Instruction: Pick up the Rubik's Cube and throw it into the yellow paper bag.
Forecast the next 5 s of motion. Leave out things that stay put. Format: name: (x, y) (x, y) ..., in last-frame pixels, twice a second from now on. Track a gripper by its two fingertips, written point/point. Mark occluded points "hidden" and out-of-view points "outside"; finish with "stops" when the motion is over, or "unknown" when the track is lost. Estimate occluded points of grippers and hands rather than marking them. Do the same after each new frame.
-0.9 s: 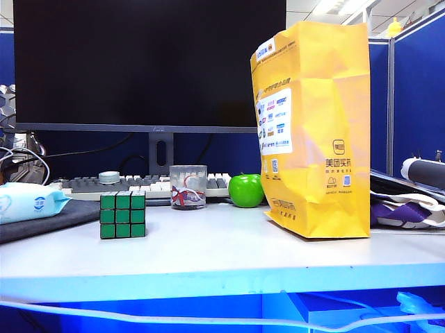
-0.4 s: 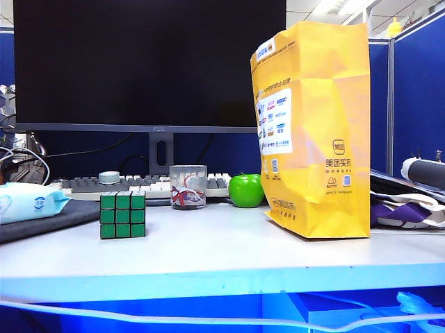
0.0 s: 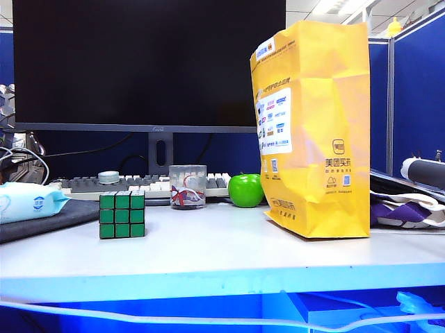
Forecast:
Rubik's Cube: (122, 214) (122, 214) (122, 214) (122, 214) (122, 214) (122, 214) (122, 214) (132, 211) (161, 109) hidden (273, 0)
robot's left gripper: outside outside (73, 69)/(74, 69) (85, 88)/(90, 94) (88, 131)/(93, 143) (105, 160)/(110, 173) (128, 194)/(131, 210) (127, 214)/(127, 222) (166, 138)/(174, 137) outside outside
robot's right gripper: outside outside outside outside (324, 18)/(324, 18) (310, 13)/(310, 13) outside outside (309, 3)/(309, 3) outside outside

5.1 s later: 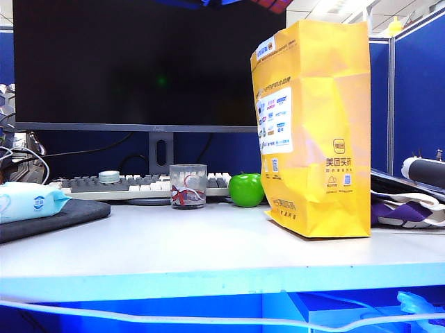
Rubik's Cube: (273, 0) (283, 0) (287, 12) hidden hidden hidden hidden hidden hidden hidden hidden
yellow paper bag: (314, 130) (314, 130) (310, 131) (295, 134) stops
robot's left gripper: outside outside (284, 11)/outside (276, 15)/outside outside outside outside outside outside outside outside

